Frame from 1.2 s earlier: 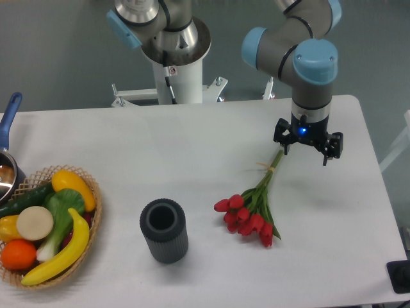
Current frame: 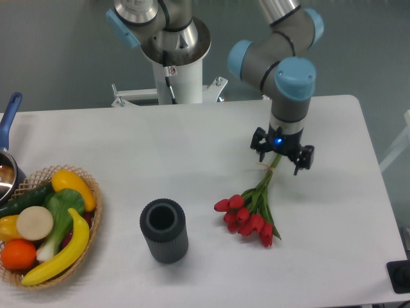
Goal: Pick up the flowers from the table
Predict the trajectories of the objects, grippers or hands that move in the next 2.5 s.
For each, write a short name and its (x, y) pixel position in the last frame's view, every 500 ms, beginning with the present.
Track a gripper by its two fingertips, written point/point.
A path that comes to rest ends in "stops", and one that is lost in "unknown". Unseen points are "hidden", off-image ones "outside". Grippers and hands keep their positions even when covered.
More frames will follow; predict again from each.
red tulip bouquet: (252, 207) (252, 207) (252, 206) (255, 204) (270, 198) (280, 194)
robot gripper: (261, 161)/(296, 175) (251, 169)/(284, 184) (245, 178)/(274, 192) (252, 184)/(270, 193) (270, 180)/(282, 184) (282, 176)/(291, 179)

